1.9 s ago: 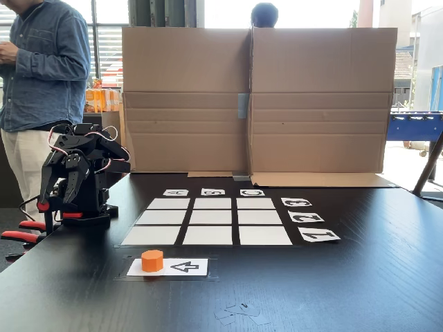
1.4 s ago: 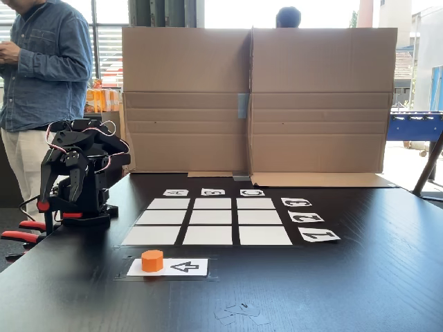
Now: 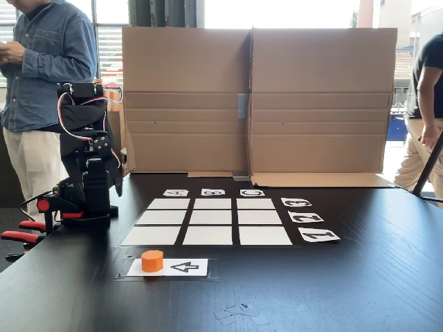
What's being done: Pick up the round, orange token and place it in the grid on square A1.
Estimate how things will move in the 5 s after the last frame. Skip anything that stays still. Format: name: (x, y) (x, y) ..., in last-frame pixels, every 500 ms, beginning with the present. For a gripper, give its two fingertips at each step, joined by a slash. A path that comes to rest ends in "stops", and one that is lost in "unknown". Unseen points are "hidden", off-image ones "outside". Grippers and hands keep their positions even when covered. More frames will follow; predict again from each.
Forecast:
orange token: (152, 261) (152, 261) (152, 261) (152, 261) (152, 261) (152, 261) (150, 261) (146, 262) (147, 247) (140, 201) (136, 174)
black robot gripper: (83, 203)/(120, 196) (108, 229)/(145, 220) (126, 250)/(164, 239) (131, 261)/(170, 248) (133, 265)/(172, 252) (134, 270)/(172, 257) (134, 272)/(164, 263) (134, 272)/(160, 264) (134, 256)/(161, 248) (128, 209)/(154, 204) (123, 181)/(150, 177)

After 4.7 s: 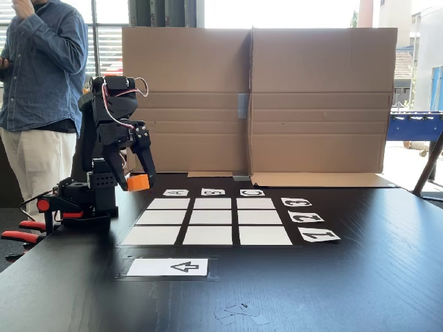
orange token: (138, 183) (137, 179) (139, 191) (141, 205) (144, 219) (145, 230) stops
black robot gripper: (126, 191)/(152, 187) (125, 186)/(150, 181) (129, 198)/(150, 189) (131, 212)/(150, 204) (134, 227)/(153, 220) (136, 237)/(155, 229) (137, 237)/(157, 230) (138, 237)/(164, 226) (139, 224)/(167, 214) (129, 199)/(162, 190) (87, 175)/(129, 169)

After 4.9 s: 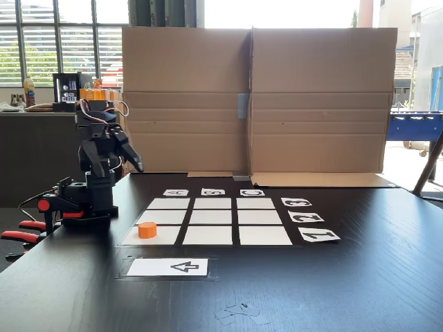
black robot gripper: (100, 178)/(142, 172) (35, 159)/(77, 156) (30, 176)/(68, 176) (33, 197)/(63, 199) (39, 217)/(62, 220) (39, 223)/(57, 225) (39, 224)/(53, 226) (39, 224)/(49, 225) (39, 224)/(44, 224) stops

